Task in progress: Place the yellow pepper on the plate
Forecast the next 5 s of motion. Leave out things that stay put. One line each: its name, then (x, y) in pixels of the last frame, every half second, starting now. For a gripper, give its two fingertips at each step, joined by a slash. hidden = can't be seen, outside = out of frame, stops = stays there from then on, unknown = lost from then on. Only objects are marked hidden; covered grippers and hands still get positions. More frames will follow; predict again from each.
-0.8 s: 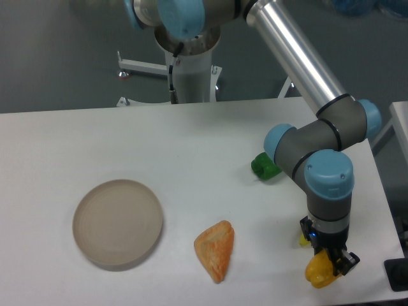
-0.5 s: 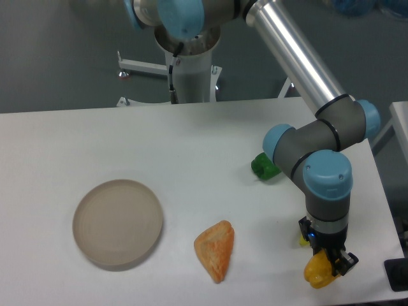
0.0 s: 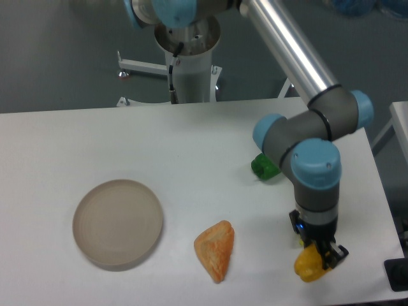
yellow pepper: (311, 263) (241, 230) (171, 197) (132, 204) (111, 210) (112, 212) stops
gripper: (326, 268)/(313, 255) (278, 220)/(266, 208) (184, 191)/(171, 183) (123, 200)/(109, 194) (117, 206)/(104, 200) (119, 208)/(107, 201) (120, 210)/(108, 203) (122, 213)/(105, 202) (133, 218)/(106, 202) (209, 223)/(183, 201) (250, 228)/(225, 202)

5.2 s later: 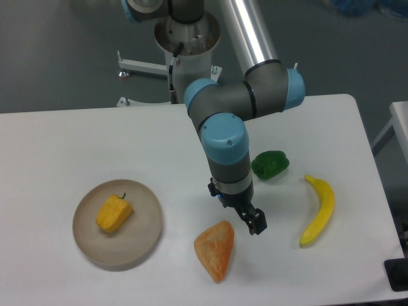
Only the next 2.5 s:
gripper: (254, 231)/(229, 206) (258, 234)/(233, 209) (288, 253)/(263, 225) (331, 261)/(306, 231) (336, 264)/(310, 234) (335, 264)/(310, 234)

